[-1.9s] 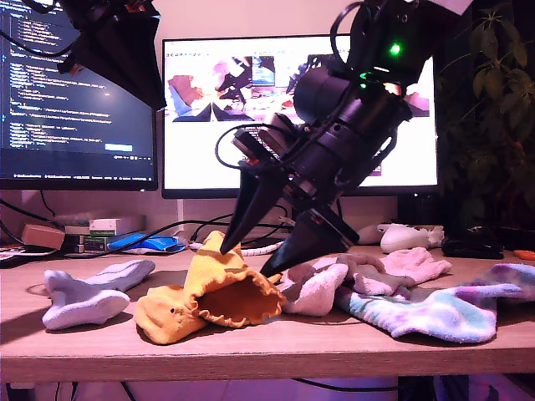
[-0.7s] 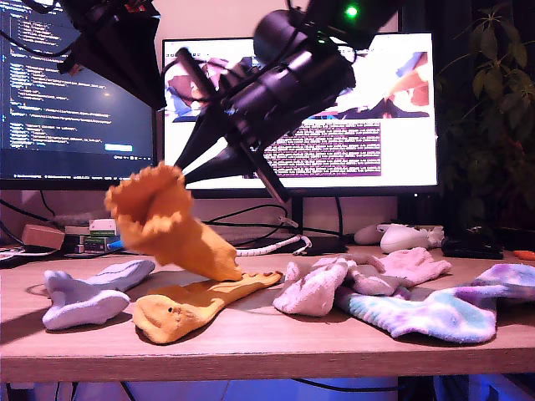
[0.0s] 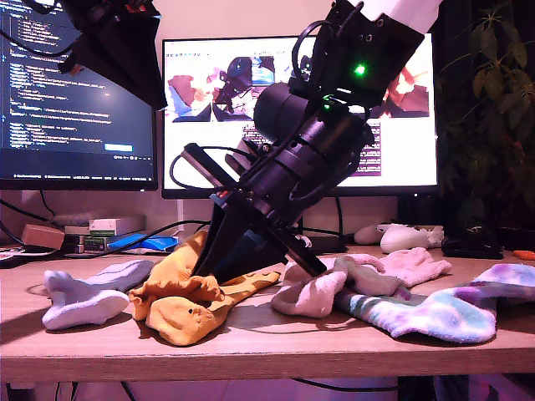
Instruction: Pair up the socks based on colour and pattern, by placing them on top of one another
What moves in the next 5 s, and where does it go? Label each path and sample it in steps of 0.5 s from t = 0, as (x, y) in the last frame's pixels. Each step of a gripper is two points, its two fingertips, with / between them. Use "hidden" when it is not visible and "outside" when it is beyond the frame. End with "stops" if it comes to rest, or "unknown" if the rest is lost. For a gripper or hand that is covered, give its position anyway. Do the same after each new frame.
orange ruffled sock: (178, 272) (190, 274) (190, 273) (190, 273) (190, 273) (190, 274) (191, 275) (205, 274) (222, 274) stops
left gripper: (159, 110)/(166, 107) (164, 107)/(171, 104) (172, 122)/(181, 119) (177, 197)/(192, 194) (188, 197)/(218, 192) (194, 224)/(220, 226) (200, 252)/(222, 259) (233, 254)/(246, 258) (270, 258)/(284, 261) (267, 270)/(297, 273) (257, 232)/(277, 232)
right gripper: (192, 279)/(201, 287) (187, 281)/(226, 294) (254, 148)/(270, 179) (345, 99)/(350, 103) (426, 117)/(431, 123) (428, 115)/(433, 121) (429, 112)/(434, 119) (431, 114)/(436, 120) (438, 122)/(443, 128) (437, 121)/(442, 127) (431, 115)/(436, 121)

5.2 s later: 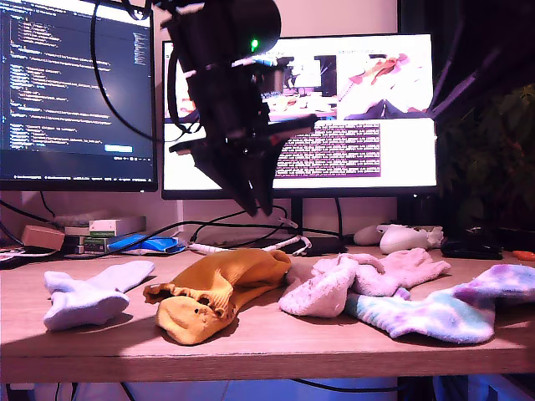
orange ruffled sock: (221, 277) (221, 277) (221, 277) (222, 279) (206, 279) (187, 279) stops
orange sock with face: (211, 306) (211, 306) (213, 305) (213, 305) (198, 304) (179, 302) stops
fluffy pink sock: (322, 284) (322, 284) (322, 284) (322, 284) (322, 284) (322, 284) (322, 284) (322, 284) (322, 284) (317, 283) (295, 277)
left gripper: (253, 216)/(268, 216) (236, 225)/(259, 234) (228, 242)/(254, 252) (227, 276)/(251, 294) (227, 280)/(252, 297) (226, 274)/(252, 290) (270, 238)/(288, 243) (333, 254)/(346, 257) (329, 281)/(343, 291) (322, 294)/(331, 299) (267, 293)/(274, 296)
right gripper: (428, 112)/(433, 118) outside outside outside outside outside (500, 38)/(504, 44) (486, 70)/(491, 76) (482, 63)/(486, 69) stops

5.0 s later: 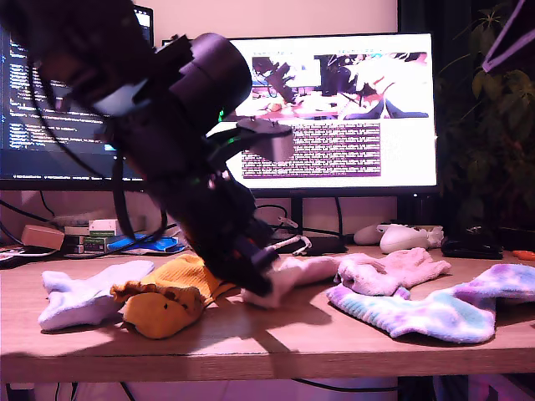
fluffy pink sock: (293, 277) (287, 285) (282, 294) stops
fluffy pink sock: (395, 272) (395, 272) (395, 272) (395, 272) (395, 272) (395, 272) (395, 272) (395, 270) (375, 236) (339, 201) (317, 196)
left gripper: (262, 293)/(268, 296) (258, 314)/(267, 318) (269, 319)/(287, 321) (270, 279)/(299, 277) (217, 242)/(231, 241) (173, 221)/(182, 217) (162, 221)/(172, 215) stops
right gripper: (483, 65)/(487, 71) (483, 67)/(487, 73) (473, 81)/(477, 87) (442, 130)/(446, 136) (377, 168)/(390, 172) (343, 220)/(370, 223) (341, 262)/(376, 264) (349, 268)/(370, 269) (357, 208)/(364, 206) (342, 141)/(349, 139) (323, 133)/(329, 131)

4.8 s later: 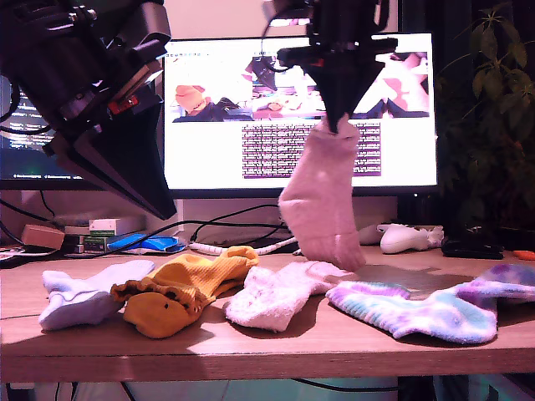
fluffy pink sock: (324, 197) (311, 196) (298, 194) (288, 205) (292, 264) (293, 276) stops
left gripper: (166, 221)/(176, 214) (166, 220)/(176, 214) (166, 220)/(176, 213) (167, 219)/(177, 213) (168, 218)/(178, 211) (165, 193)/(173, 188) (165, 170)/(172, 166) (160, 158)/(168, 155) (109, 118)/(116, 115) (37, 59)/(43, 55) outside
right gripper: (333, 133)/(339, 131) (313, 133)/(319, 131) (293, 133)/(300, 131) (275, 134)/(284, 132) (262, 137)/(280, 138) (279, 124)/(290, 124) (295, 121)/(300, 121) (346, 120)/(351, 121) (449, 78)/(454, 82) outside outside

